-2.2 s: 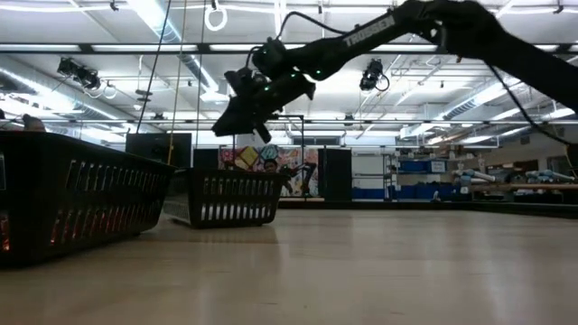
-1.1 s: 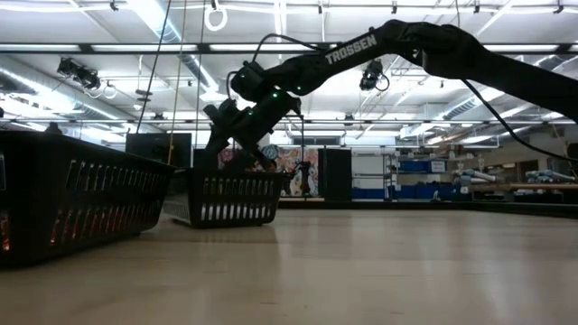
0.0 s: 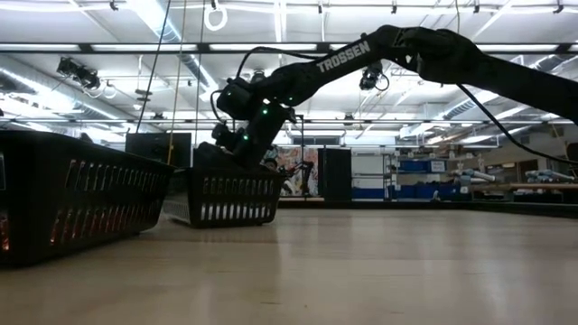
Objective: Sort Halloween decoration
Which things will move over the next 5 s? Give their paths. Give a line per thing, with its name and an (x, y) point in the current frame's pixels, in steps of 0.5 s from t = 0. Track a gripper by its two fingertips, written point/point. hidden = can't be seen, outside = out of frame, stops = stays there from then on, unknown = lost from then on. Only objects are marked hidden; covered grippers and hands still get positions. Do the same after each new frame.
robot's right gripper: (215, 195)/(227, 198) (216, 196)/(226, 198) (220, 198)/(223, 199) (201, 173)/(203, 175) (197, 195)/(213, 200) (200, 187)/(215, 193) (203, 183)/(218, 186) (210, 191)/(224, 194) (203, 182)/(212, 191) (208, 150)/(218, 158) (213, 169)/(225, 176)

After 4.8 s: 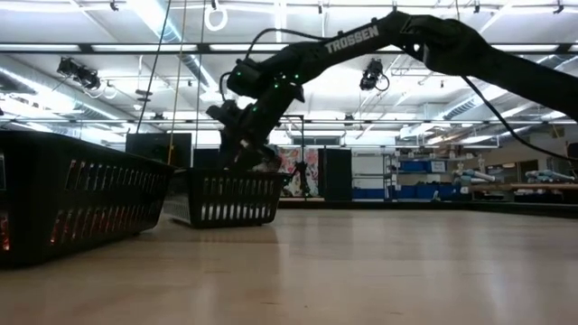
robot's left gripper: outside (180, 0)/outside outside outside (195, 44)/(204, 25) (176, 127)/(185, 109) (197, 167)/(176, 164) (240, 184)/(222, 189) (224, 190)/(203, 191) (219, 203)/(197, 204) (222, 213)/(200, 214)
robot's right gripper: (216, 168)/(227, 176) (200, 158)/(212, 169) (169, 140)/(182, 153) (184, 160)/(201, 169) (249, 95)/(261, 102) (313, 35)/(321, 41) (315, 31)/(320, 39) (325, 36)/(328, 42) (322, 35)/(326, 41) (318, 30)/(321, 38) (317, 29)/(321, 37)

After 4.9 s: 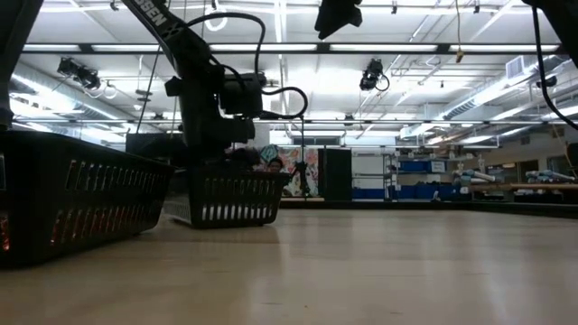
robot's left gripper: (220, 212)/(199, 213) (222, 213)/(201, 215) (216, 213)/(210, 214) (212, 205)/(212, 205) (236, 154)/(236, 154) outside outside outside outside outside outside
robot's right gripper: (318, 30)/(321, 38) (316, 29)/(320, 37) (317, 29)/(320, 37) (316, 29)/(320, 37) (327, 24)/(331, 31) (337, 15)/(342, 21) (287, 18)/(292, 28) (228, 21)/(233, 34) (208, 19)/(214, 32) (182, 94)/(189, 105) (187, 161)/(196, 168)

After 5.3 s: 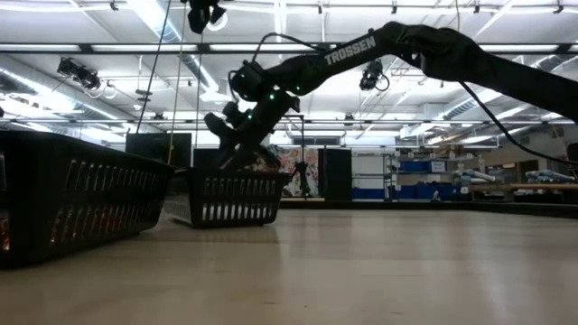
robot's left gripper: outside outside (222, 37)/(222, 37) (207, 152)/(207, 152) (210, 195)/(210, 195) (228, 211)/(228, 211) (215, 211)/(215, 211) (206, 186)/(206, 186) (206, 190)/(206, 190) (215, 192)/(215, 192) (219, 211)/(219, 211)
robot's right gripper: (213, 166)/(222, 170) (198, 169)/(205, 174) (206, 168)/(210, 172) (276, 122)/(280, 124) (290, 94)/(293, 96) (306, 83)/(308, 85) (310, 78)/(312, 80) (310, 88)/(312, 90) (296, 119)/(298, 122) (295, 136)/(297, 138) (326, 126)/(328, 128)

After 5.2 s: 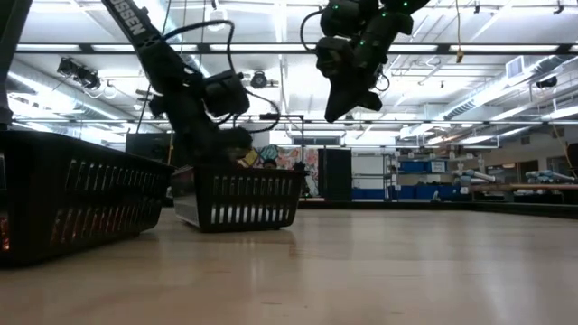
robot's left gripper: (234, 212)/(234, 212) (248, 195)/(248, 195) (172, 208)/(172, 208) (251, 214)/(251, 214) (312, 195)/(312, 195) (303, 125)/(303, 125) (258, 90)/(258, 90) (232, 42)/(232, 42) (226, 43)/(226, 43) (226, 43)/(226, 43) (225, 37)/(225, 37)
robot's right gripper: (326, 118)/(328, 121) (331, 119)/(333, 121) (327, 115)/(329, 117) (328, 114)/(330, 116) (340, 108)/(342, 110) (357, 110)/(359, 113) (307, 169)/(308, 173) (274, 214)/(280, 218) (285, 224)/(286, 222) (293, 211)/(294, 210) (261, 100)/(262, 104)

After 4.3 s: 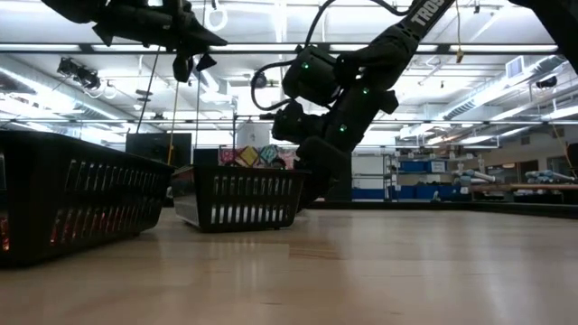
small white decoration: (288, 221) hidden hidden hidden hidden hidden (284, 223) (270, 152) hidden hidden hidden
robot's left gripper: (226, 43)/(226, 43) (226, 43)/(226, 43) (221, 32)/(221, 32) (215, 28)/(215, 28) (215, 28)/(215, 28) (215, 28)/(215, 28) (215, 27)/(215, 27) (215, 21)/(215, 21) (215, 22)/(215, 22) (215, 23)/(215, 20) (201, 33)/(200, 25)
robot's right gripper: (289, 222)/(289, 222) (285, 155)/(285, 157) (212, 73)/(215, 81) (232, 111)/(242, 133) (290, 190)/(291, 196) (267, 216)/(270, 218) (277, 227)/(278, 227) (281, 134)/(282, 140) (213, 95)/(215, 108) (248, 87)/(253, 111) (326, 69)/(329, 84)

